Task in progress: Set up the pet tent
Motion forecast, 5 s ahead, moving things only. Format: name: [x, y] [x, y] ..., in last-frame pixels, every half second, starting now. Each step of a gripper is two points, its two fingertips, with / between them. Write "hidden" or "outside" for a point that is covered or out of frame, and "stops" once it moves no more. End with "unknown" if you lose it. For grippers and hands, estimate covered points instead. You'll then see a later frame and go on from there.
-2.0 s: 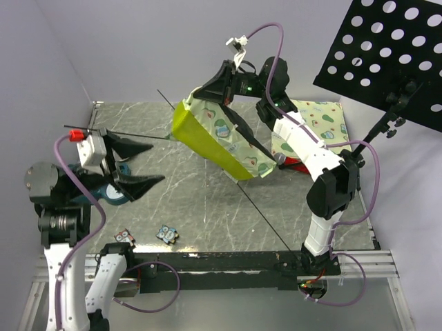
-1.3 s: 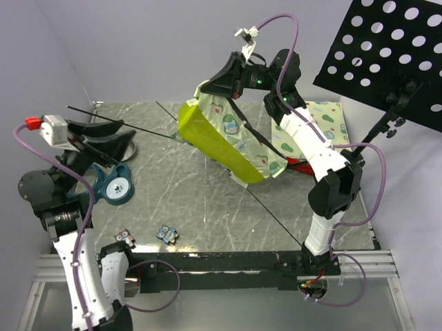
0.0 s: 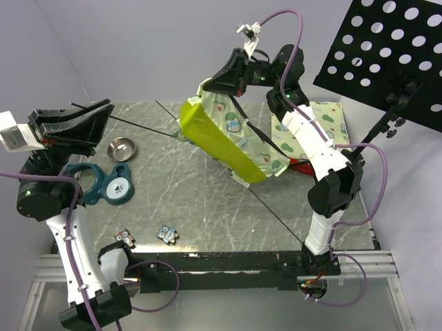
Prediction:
green patterned pet tent: [231, 134] [231, 135] [234, 137] [234, 148] [235, 159] [235, 163] [235, 163] [235, 164] stops
robot's left gripper: [106, 97]/[108, 100] [119, 97]/[119, 97] [168, 110]/[168, 110] [190, 132]/[190, 132] [196, 147]/[196, 147] [201, 155]/[201, 155] [203, 157]/[203, 157] [205, 161]/[205, 161] stops
robot's right gripper: [203, 86]/[203, 86] [197, 87]/[197, 87] [184, 95]/[184, 95] [184, 116]/[184, 116] [186, 123]/[186, 123] [186, 127]/[186, 127] [187, 128]/[187, 128] [186, 129]/[186, 129] [187, 130]/[187, 130] stops

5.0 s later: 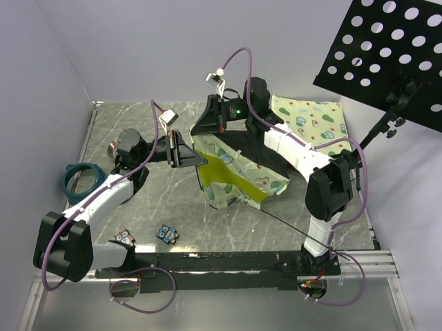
green patterned pet tent: [238, 166] [240, 170] [241, 172] [242, 172] [242, 170] [244, 172] [247, 174] [249, 177] [249, 178] [244, 172] [238, 167]
robot's left gripper: [208, 163]/[208, 163] [207, 166]/[207, 166] [209, 164]/[209, 164] [206, 165]/[206, 165] [205, 168]/[205, 168] [208, 175]/[208, 174] [212, 177]/[212, 177] [213, 180]/[213, 179] [215, 183]/[215, 182] [207, 169]/[207, 168] [182, 145]/[191, 149]
robot's right gripper: [190, 131]/[190, 131] [194, 135]/[194, 135] [195, 138]/[195, 138] [197, 138]/[197, 138] [199, 131]/[199, 131] [201, 137]/[201, 137] [203, 141]/[203, 141] [205, 146]/[205, 146] [205, 154]/[205, 154] [205, 152]/[205, 152] [199, 131]/[199, 131]

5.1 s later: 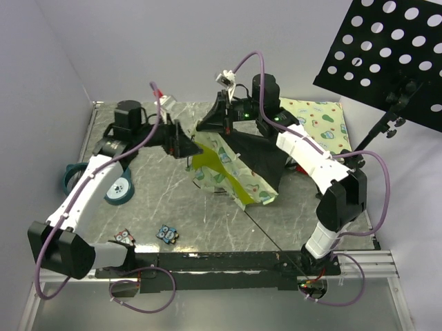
green patterned pet tent: [237, 165] [222, 146] [218, 145] [218, 146] [221, 145] [220, 142] [223, 134] [228, 128] stops
robot's left gripper: [193, 143]/[202, 150] [183, 126]/[183, 126] [182, 132]/[182, 132] [182, 133]/[182, 133] [182, 132]/[182, 137] [128, 118]/[142, 119] [197, 140]/[196, 162] [202, 159]/[197, 184] [182, 161]/[179, 188] [198, 191]/[186, 216] [211, 202]/[202, 217]
robot's right gripper: [196, 127]/[196, 127] [225, 130]/[224, 112] [248, 169]/[245, 149] [248, 197]/[240, 175] [239, 175]/[239, 175] [236, 166]/[236, 166] [232, 150]/[232, 150] [229, 140]/[229, 140] stops

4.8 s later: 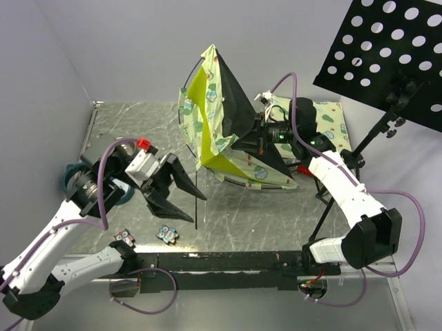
green patterned pet tent: [228, 128] [228, 130] [227, 131] [218, 142] [187, 158] [178, 161] [178, 160] stops
robot's left gripper: [206, 198]/[195, 218] [209, 206]/[204, 213] [209, 194]/[209, 194] [218, 182]/[218, 182] [212, 194]/[212, 194] [209, 183]/[209, 183] [208, 175]/[208, 175] [210, 182]/[210, 182] [210, 176]/[210, 176] [207, 173]/[207, 173] [206, 173]/[206, 173]
robot's right gripper: [232, 145]/[232, 145] [232, 143]/[232, 143] [228, 146]/[228, 146] [221, 151]/[221, 151] [223, 146]/[223, 146] stops

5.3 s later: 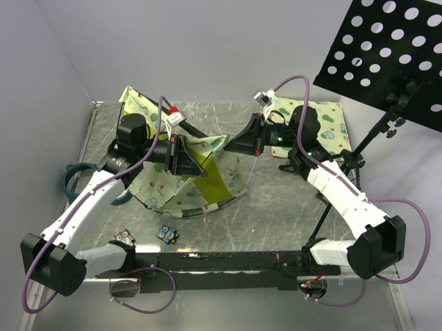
green patterned pet tent: [178, 157] [177, 157] [177, 156] [177, 156] [177, 156] [180, 153] [180, 152] [176, 143] [163, 135] stops
robot's left gripper: [206, 173]/[206, 173] [207, 176]/[207, 176] [206, 172]/[206, 172] [205, 172]/[205, 172] [205, 170]/[205, 170] [208, 162]/[208, 162] [211, 161]/[211, 161] [218, 148]/[218, 148] stops
robot's right gripper: [224, 146]/[224, 146] [224, 146]/[224, 146] [224, 146]/[224, 146] [223, 146]/[223, 146] [222, 146]/[222, 146] [219, 151]/[219, 151] [218, 151]/[218, 151] [219, 144]/[219, 143] [231, 148]/[234, 138] [225, 133]/[231, 126] [221, 130]/[226, 126]

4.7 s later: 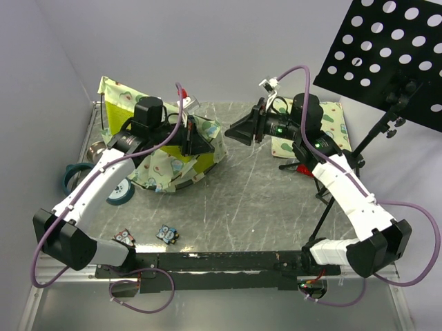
green patterned pet tent: [162, 137] [163, 138] [163, 137] [161, 136] [164, 135] [165, 136] [167, 140] [175, 141] [186, 140] [191, 139] [200, 144]
steel pet bowl: [100, 152] [100, 152] [100, 152] [99, 152] [97, 152] [97, 152] [95, 153] [92, 155] [91, 155] hidden hidden
robot's left gripper: [214, 149]/[214, 149] [217, 150]/[217, 150] [219, 148]/[219, 148] [222, 146]/[222, 146] [226, 138]/[226, 138] [221, 147]/[222, 148] [222, 155]/[222, 155] [232, 145]/[232, 145] [229, 135]/[237, 149] [163, 93]/[182, 109] [172, 119]/[183, 124]
robot's right gripper: [225, 132]/[230, 126] [220, 130]/[225, 127] [219, 133]/[221, 132] [219, 131]/[219, 131] [221, 130]/[221, 130] [224, 136]/[224, 136] [224, 140]/[224, 140] [229, 135]/[229, 135] [239, 142]/[239, 142] [248, 134]/[252, 131] [249, 152]/[261, 141]

